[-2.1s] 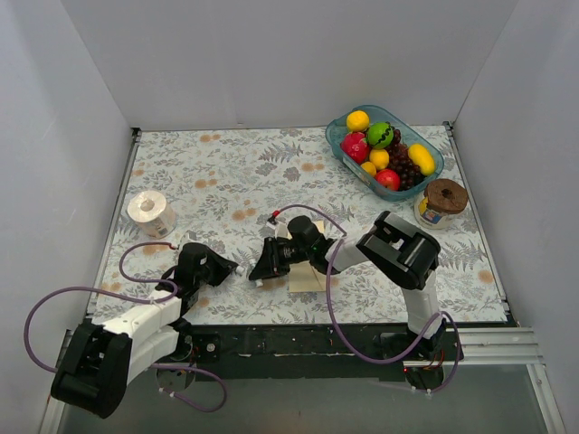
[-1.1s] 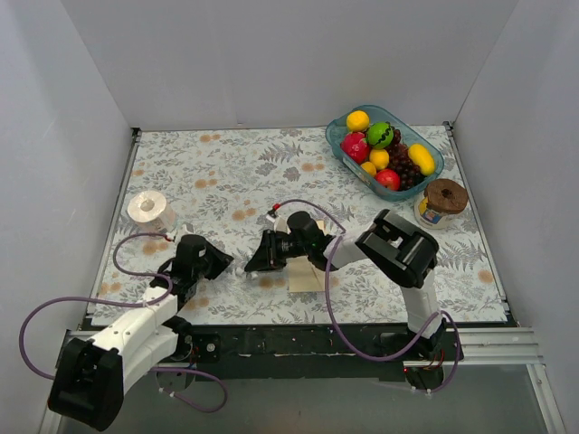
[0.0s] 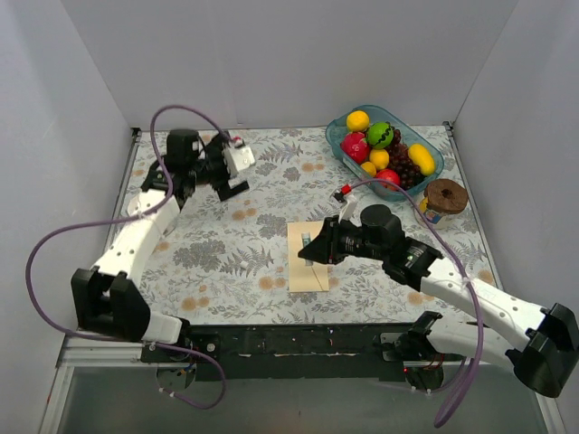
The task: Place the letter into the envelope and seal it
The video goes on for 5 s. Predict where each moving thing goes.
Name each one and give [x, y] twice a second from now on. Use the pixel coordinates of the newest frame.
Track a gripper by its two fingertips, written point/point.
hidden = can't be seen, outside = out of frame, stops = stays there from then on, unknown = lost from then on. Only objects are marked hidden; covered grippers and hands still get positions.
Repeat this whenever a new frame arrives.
green and white glue stick: [308, 250] [312, 252] [317, 254] [323, 252] [327, 250] [330, 249] [331, 248] stops
robot's left gripper: [233, 152]/[246, 185] [248, 166]/[253, 199] [254, 227]/[255, 260] [257, 216]/[254, 245] [264, 229]/[259, 254] [272, 214]/[267, 238] [270, 220]/[267, 243] [271, 219]/[273, 245] [272, 218]/[277, 242] [268, 219]/[273, 237] [265, 223]/[268, 232]
robot's right gripper: [299, 252]/[302, 251] [313, 253]/[316, 252] [309, 257]/[313, 255] [316, 253]/[320, 252] [320, 251]/[324, 250] [323, 250]/[327, 249] stops

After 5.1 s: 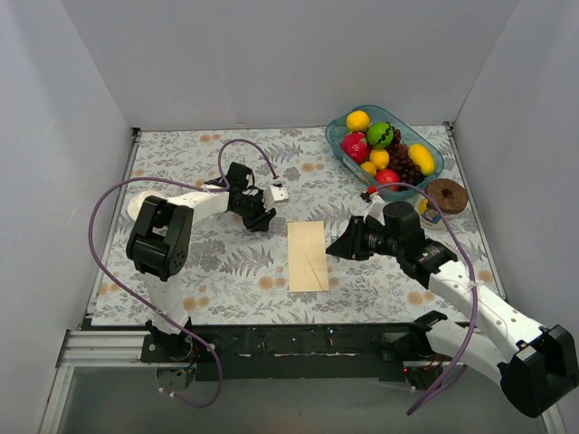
green and white glue stick: [335, 248] [335, 248] [335, 248] [336, 248] [336, 250] [337, 251] [337, 251] [337, 250] [338, 237] [340, 225] [334, 207]
small white glue cap: hidden hidden [252, 221] [252, 221] hidden hidden hidden hidden hidden hidden [269, 149]
robot's left gripper: [265, 224]/[267, 231] [265, 227]/[266, 230] [259, 185]/[269, 198] [236, 173]/[260, 180] [245, 214]/[262, 225] [243, 221]/[256, 229] [244, 219]/[255, 226] [250, 219]/[254, 222] [252, 217]/[256, 220] [271, 153]/[277, 153] [270, 157]/[274, 160]
robot's right gripper: [328, 249]/[331, 249] [328, 249]/[331, 249] [328, 248]/[331, 248] [329, 249]/[332, 249] [329, 252]/[332, 252] [329, 252]/[332, 252] [329, 252]/[332, 252] [329, 252]/[332, 252] [330, 251]/[333, 251] [339, 231]/[343, 231] [328, 208]/[330, 210]

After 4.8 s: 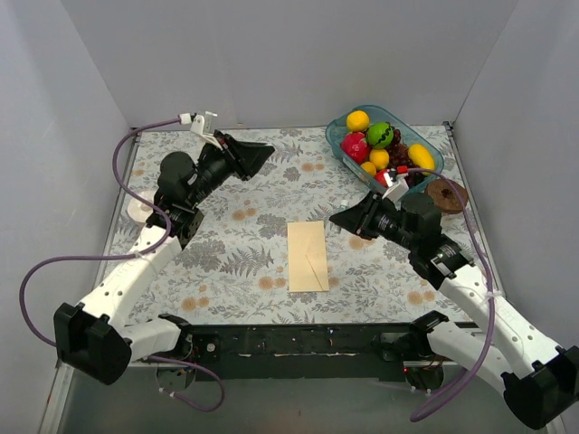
green and white glue stick: [341, 216] [319, 190] [298, 164] [285, 160] [283, 159] [284, 160] [284, 161] [282, 162] [281, 165] [281, 170] [280, 176]
small white glue cap: [270, 146] [269, 155] [268, 164] [271, 167] [271, 167] [271, 167] [271, 167] [271, 167] [271, 170] [271, 177] [270, 183]
robot's left gripper: [268, 145]/[272, 146] [270, 162]/[274, 167] [270, 161]/[273, 168] [273, 162]/[275, 169] [274, 164]/[276, 171] [274, 163]/[276, 170] [274, 163]/[276, 170] [274, 163]/[277, 170] [274, 163]/[277, 171] [274, 173]/[276, 180] [273, 181]/[275, 188]
robot's right gripper: [332, 217]/[335, 218] [323, 163]/[323, 168] [284, 159]/[284, 164] [277, 155]/[276, 161] [272, 157]/[271, 163] [275, 155]/[273, 161] [274, 159]/[273, 165] [272, 162]/[271, 168] [272, 163]/[271, 169] [271, 167]/[270, 173] [270, 173]/[269, 178]

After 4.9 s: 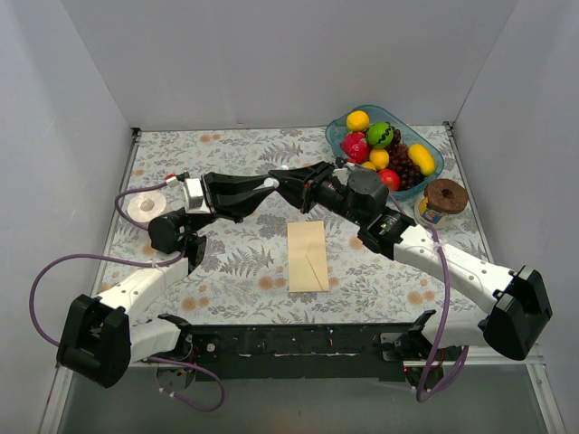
green and white glue stick: [280, 175] [281, 182] [282, 188] [283, 193] [283, 196] [284, 196] [285, 197] [287, 198] [295, 194] [310, 188] [312, 180]
small white glue cap: [270, 183] [273, 189] [277, 196] [278, 203] [280, 208] [281, 208] [282, 209] [283, 209] [292, 208] [313, 209] [312, 196]
robot's left gripper: [272, 180]/[275, 188] [276, 186]/[278, 194] [280, 195]/[282, 203] [281, 204]/[282, 212] [282, 206]/[284, 214] [284, 204]/[286, 212] [287, 209]/[288, 218] [285, 204]/[289, 231] [280, 191]/[290, 230] [265, 176]/[284, 210] [228, 150]/[251, 179]
robot's right gripper: [270, 172]/[269, 178] [271, 179]/[271, 184] [271, 187]/[271, 193] [272, 195]/[273, 200] [273, 196]/[273, 201] [273, 193]/[272, 198] [277, 198]/[276, 203] [277, 196]/[277, 201] [283, 186]/[280, 191] [303, 181]/[298, 185] [306, 172]/[302, 177]

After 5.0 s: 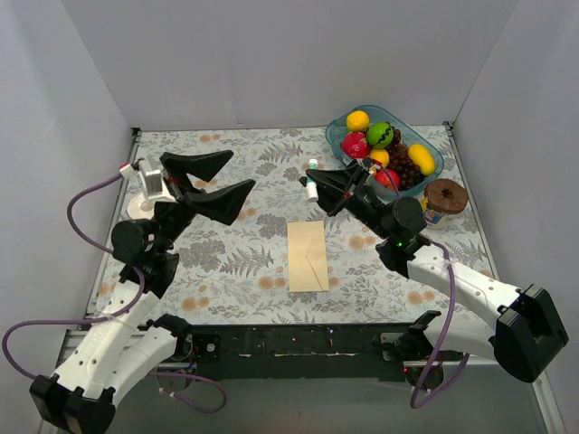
green and white glue stick: [312, 179] [306, 170] [302, 169] [302, 172] [303, 173] [303, 173] [304, 173] [303, 173] [303, 173] [304, 173] [307, 175]
small white glue cap: [312, 195] [307, 185] [304, 186] [303, 189] [303, 189] [303, 189] [304, 189] [303, 188] [303, 188] [304, 188] [307, 190]
robot's left gripper: [233, 151]/[254, 178] [267, 203]/[270, 211] [284, 210]/[283, 209] [309, 207]/[310, 204] [305, 200]/[308, 197] [306, 200]/[309, 197] [305, 197]/[308, 194] [306, 195]/[309, 192] [309, 196]/[312, 193] stops
robot's right gripper: [305, 172]/[301, 176] [299, 164]/[296, 169] [295, 165]/[293, 169] [294, 169]/[292, 172] [295, 169]/[294, 173] [295, 171]/[294, 174] stops

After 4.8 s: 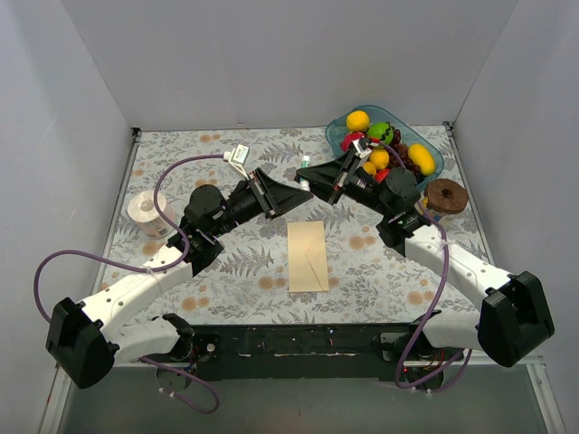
green and white glue stick: [305, 173] [310, 178] [316, 182] [318, 182] [324, 177] [330, 178] [327, 182] [322, 186] [319, 189] stops
small white glue cap: [305, 188] [310, 193] [315, 198] [317, 198] [322, 194] [328, 195] [326, 199] [322, 204] [319, 206] stops
robot's left gripper: [310, 194]/[312, 192] [312, 202]/[313, 202] [313, 206]/[315, 207] [314, 205]/[316, 207] [320, 219]/[322, 223] [314, 217]/[315, 221] [316, 216]/[317, 221] [316, 213]/[317, 218] stops
robot's right gripper: [297, 172]/[296, 175] [300, 180]/[300, 183] [305, 186]/[306, 188] [309, 186]/[310, 187] [315, 179]/[316, 179] [322, 179]/[323, 179] [312, 189]/[313, 189] [309, 193]/[310, 192] [308, 193]/[309, 193] [306, 196]/[307, 195] [303, 193]/[304, 192]

